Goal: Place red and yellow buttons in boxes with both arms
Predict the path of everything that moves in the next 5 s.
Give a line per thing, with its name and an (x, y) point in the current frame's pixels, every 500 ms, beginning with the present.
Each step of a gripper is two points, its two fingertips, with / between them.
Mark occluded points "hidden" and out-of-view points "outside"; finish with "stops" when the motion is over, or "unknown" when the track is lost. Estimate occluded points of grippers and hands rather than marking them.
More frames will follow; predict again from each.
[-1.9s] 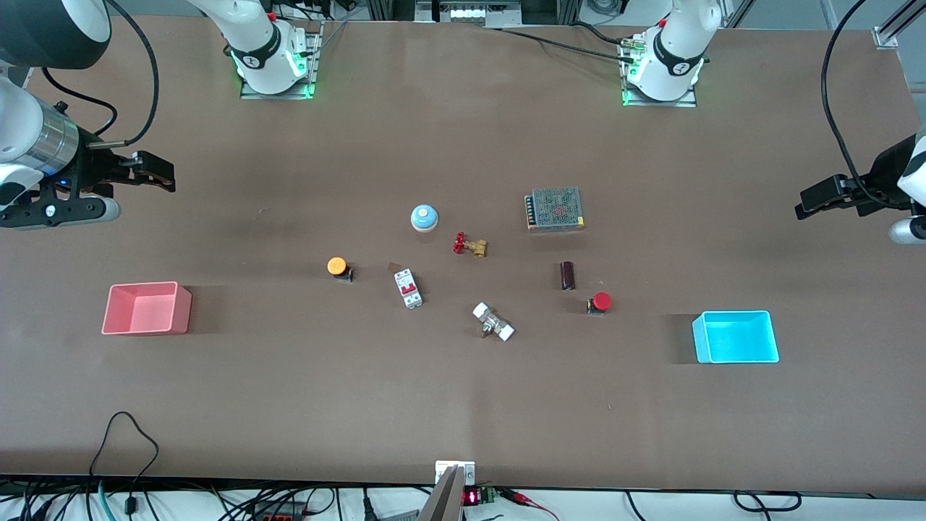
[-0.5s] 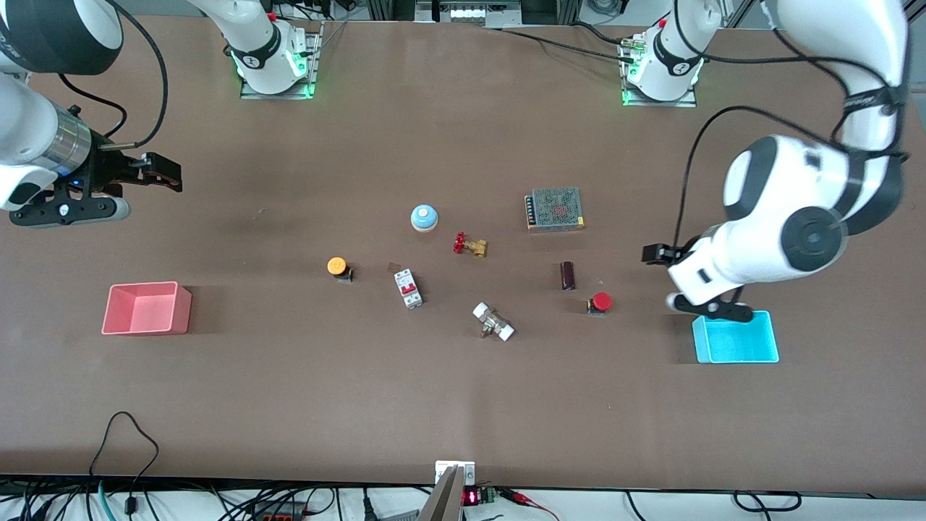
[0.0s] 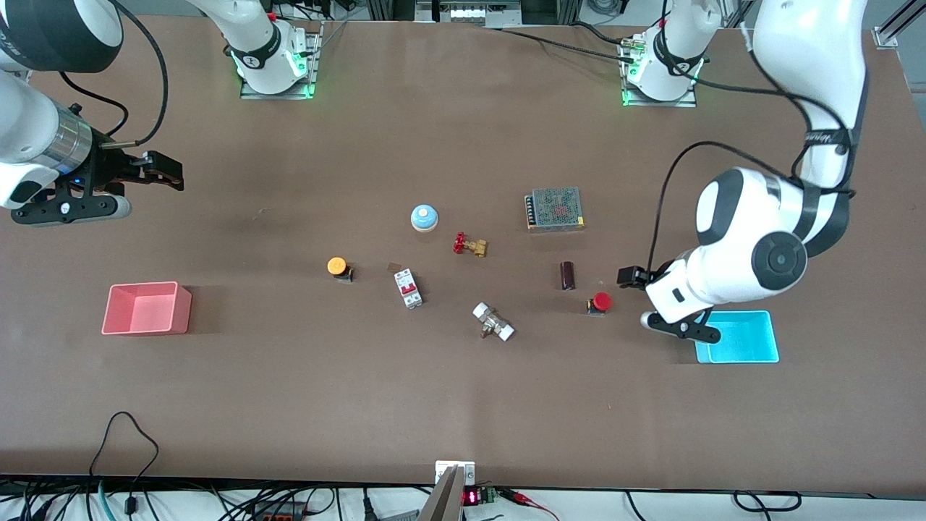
yellow push button: (340, 269) (340, 269) (340, 269) (340, 269) (340, 269) (340, 269) (340, 269) (337, 269) (321, 270) (246, 270) (144, 270)
red push button: (599, 302) (599, 302) (599, 302) hidden hidden hidden hidden hidden (728, 318) (733, 317) (744, 326)
robot's left gripper: (620, 284)/(662, 294) (598, 295)/(635, 299) (584, 302)/(621, 300) (572, 304)/(609, 298) (583, 306)/(621, 303) (579, 309)/(616, 305) (580, 305)/(602, 303) (588, 312)/(606, 311) (692, 322)/(712, 319) (725, 317)/(745, 318) (736, 324)/(755, 325)
robot's right gripper: (125, 191)/(179, 186) (214, 210)/(261, 209) (275, 230)/(319, 227) (299, 254)/(340, 255) (309, 267)/(348, 269) (318, 266)/(355, 268) (325, 270)/(350, 271) (330, 272)/(347, 272) (322, 275)/(340, 275) (242, 270)/(262, 269) (119, 272)/(140, 271)

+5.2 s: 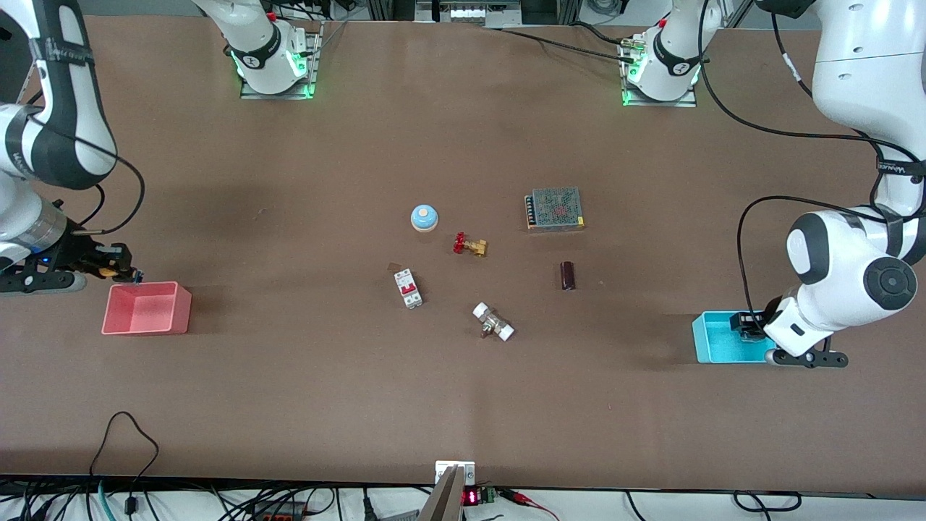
yellow push button: (111, 271) (121, 302) (142, 310) (151, 309) (153, 308) stops
red push button: (748, 330) (738, 332) stops
robot's left gripper: (737, 330)/(757, 331) (729, 334)/(748, 335) (718, 331)/(736, 331) (719, 331)/(737, 330) (715, 330)/(733, 330) (714, 337)/(753, 338) (745, 332)/(790, 334) (766, 282)/(816, 285) (771, 230)/(825, 230) (788, 207)/(845, 206) (787, 209)/(843, 207)
robot's right gripper: (106, 275)/(127, 274) (112, 307)/(133, 306) (137, 316)/(155, 315) (143, 312)/(161, 311) (147, 311)/(164, 309) (148, 310)/(165, 309) (146, 309)/(176, 306) (129, 306)/(166, 302) (114, 292)/(157, 284) (171, 247)/(218, 242) (92, 175)/(147, 175)

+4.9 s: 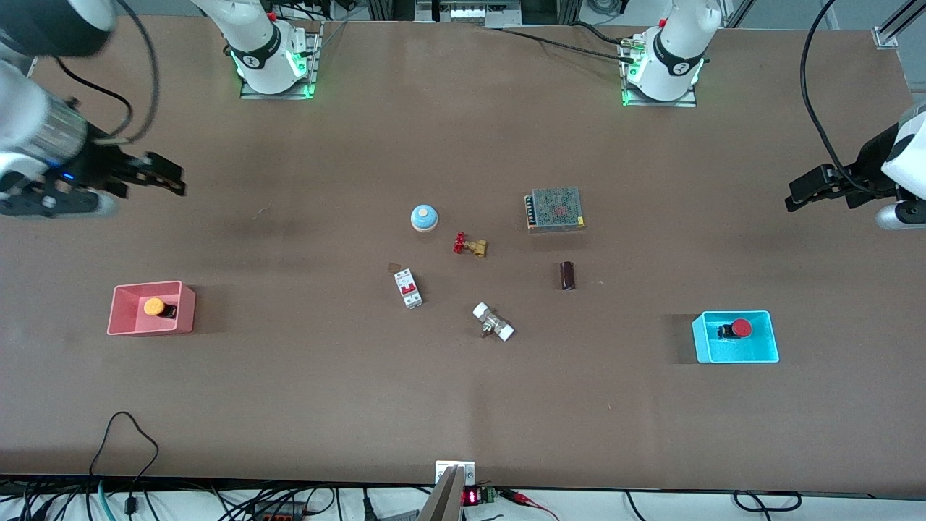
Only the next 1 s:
robot's right gripper: (126, 192)/(179, 190) (83, 175)/(137, 176) (96, 179)/(150, 178)

